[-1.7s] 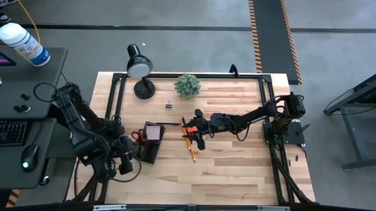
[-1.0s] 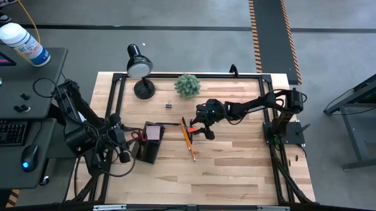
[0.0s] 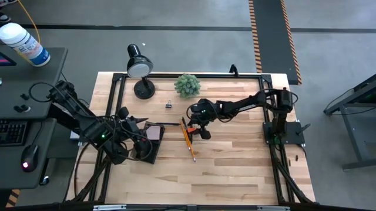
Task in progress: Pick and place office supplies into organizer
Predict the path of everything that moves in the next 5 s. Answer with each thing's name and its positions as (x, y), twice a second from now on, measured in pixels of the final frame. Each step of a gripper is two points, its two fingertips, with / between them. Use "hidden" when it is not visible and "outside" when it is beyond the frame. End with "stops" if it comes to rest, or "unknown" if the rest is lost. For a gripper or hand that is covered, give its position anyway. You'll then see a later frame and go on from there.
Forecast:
orange eraser: (192, 130) (192, 130) (192, 130) (192, 130) (192, 130) (191, 130) (184, 135) (173, 143) (161, 151) (156, 154) (155, 153)
robot's right gripper: (190, 134)/(187, 127) (191, 134)/(189, 127) (191, 133)/(190, 128) (192, 133)/(191, 128) (192, 132)/(191, 128) (191, 132)/(190, 129) (183, 138)/(181, 135) (171, 146)/(170, 143) (160, 155)/(157, 152) (154, 156)/(151, 154) (154, 154)/(151, 153)

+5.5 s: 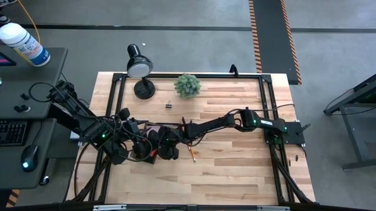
robot's right gripper: (154, 154)/(151, 152) (156, 152)/(151, 148) (170, 144)/(166, 141) (173, 128)/(171, 123) (171, 126)/(170, 121) (174, 126)/(173, 122) (175, 124)/(175, 124) (177, 125)/(177, 124) (179, 126)/(179, 124) (179, 125)/(179, 124) (180, 114)/(180, 114)

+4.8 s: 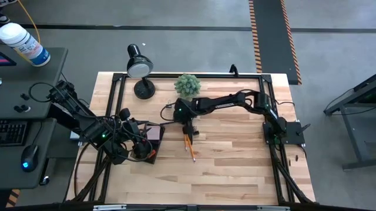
dark slim pen: (172, 123) (179, 118) (173, 123) (160, 125) (156, 131) (156, 131) (155, 130) (150, 130) (145, 136) (144, 141) (144, 141)
robot's left gripper: (149, 122)/(151, 127) (149, 122)/(151, 128) (149, 124)/(151, 130) (149, 127)/(151, 133) (150, 130)/(152, 136) (158, 127)/(159, 133) (158, 128)/(159, 129) (154, 129)/(155, 130) (148, 137)/(148, 137) stops
robot's right gripper: (180, 121)/(179, 120) (181, 114)/(181, 113) (177, 120)/(177, 119) (167, 119)/(166, 118) (162, 125)/(162, 125) (161, 126)/(161, 126) (162, 125)/(161, 125) (170, 113)/(169, 111) (171, 109)/(172, 104) (161, 126)/(161, 120) (156, 133)/(155, 127)

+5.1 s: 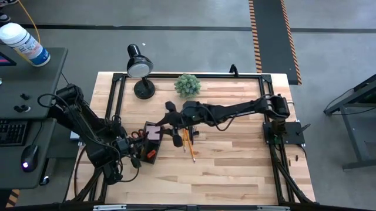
robot's left gripper: (148, 138)/(148, 138) (148, 138)/(148, 138) (147, 138)/(148, 138) (147, 137)/(147, 137) (147, 137)/(148, 138) (148, 140)/(150, 146) (145, 141)/(147, 149) (141, 137)/(144, 145) (137, 135)/(140, 142) stops
robot's right gripper: (155, 132)/(154, 127) (151, 133)/(150, 128) (143, 137)/(141, 131) (141, 137)/(141, 134) (142, 137)/(141, 135) (142, 137)/(141, 135) (141, 134)/(141, 133) (141, 132)/(141, 131) (141, 136)/(141, 134) (141, 139)/(141, 137) (139, 141)/(138, 140)

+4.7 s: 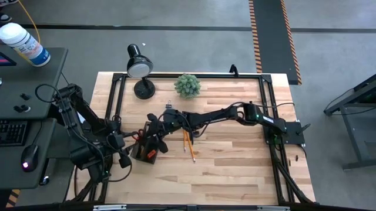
robot's left gripper: (136, 134)/(139, 141) (136, 134)/(139, 142) (136, 134)/(139, 141) (136, 134)/(139, 141) (137, 133)/(140, 141) (138, 131)/(141, 139) (140, 121)/(145, 128) (148, 112)/(153, 118) (169, 110)/(173, 117) (174, 107)/(177, 113) (175, 107)/(177, 113)
robot's right gripper: (141, 141)/(140, 139) (138, 144)/(137, 142) (138, 147)/(137, 144) (140, 145)/(138, 139) (163, 126)/(162, 120) (186, 127)/(185, 122) (195, 121)/(195, 115) (199, 123)/(200, 117) (198, 121)/(199, 115) (198, 116)/(200, 110) (197, 133)/(197, 127)

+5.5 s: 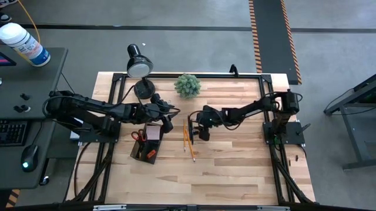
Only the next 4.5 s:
black binder clip: (196, 132) (196, 132) (196, 132) hidden hidden hidden hidden hidden hidden (179, 139)
robot's left gripper: (175, 107)/(177, 113) (175, 107)/(177, 113) (173, 107)/(176, 113) (168, 106)/(171, 112) (168, 105)/(171, 111) (168, 105)/(171, 111) (168, 105)/(171, 111) (168, 105)/(171, 111) (167, 105)/(170, 110) (162, 102)/(165, 108)
robot's right gripper: (194, 127)/(195, 122) (195, 123)/(198, 119) (198, 124)/(200, 120) (194, 130)/(196, 127) (195, 128)/(198, 126) (194, 124)/(197, 121) (196, 126)/(199, 123) (199, 127)/(199, 127) (202, 127)/(202, 127) (185, 136)/(185, 136)

